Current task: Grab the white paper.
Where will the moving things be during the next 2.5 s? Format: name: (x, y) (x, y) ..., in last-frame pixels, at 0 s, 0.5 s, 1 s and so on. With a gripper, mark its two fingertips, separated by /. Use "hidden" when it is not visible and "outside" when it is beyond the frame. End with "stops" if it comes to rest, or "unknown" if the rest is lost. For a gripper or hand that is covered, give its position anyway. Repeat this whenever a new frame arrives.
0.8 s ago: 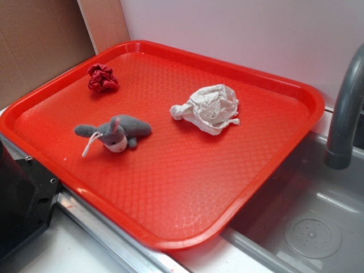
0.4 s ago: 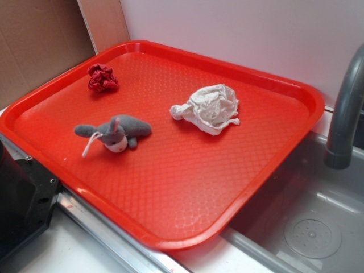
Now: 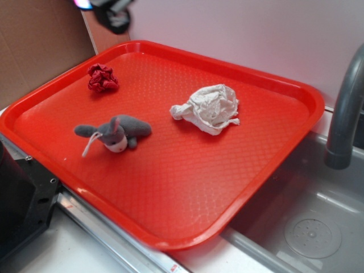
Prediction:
robot's right gripper: (92, 12)/(118, 29) (139, 23)/(160, 48) (168, 57)/(189, 84) (189, 91)/(207, 117) (198, 105)/(212, 120) (192, 98)/(199, 105)

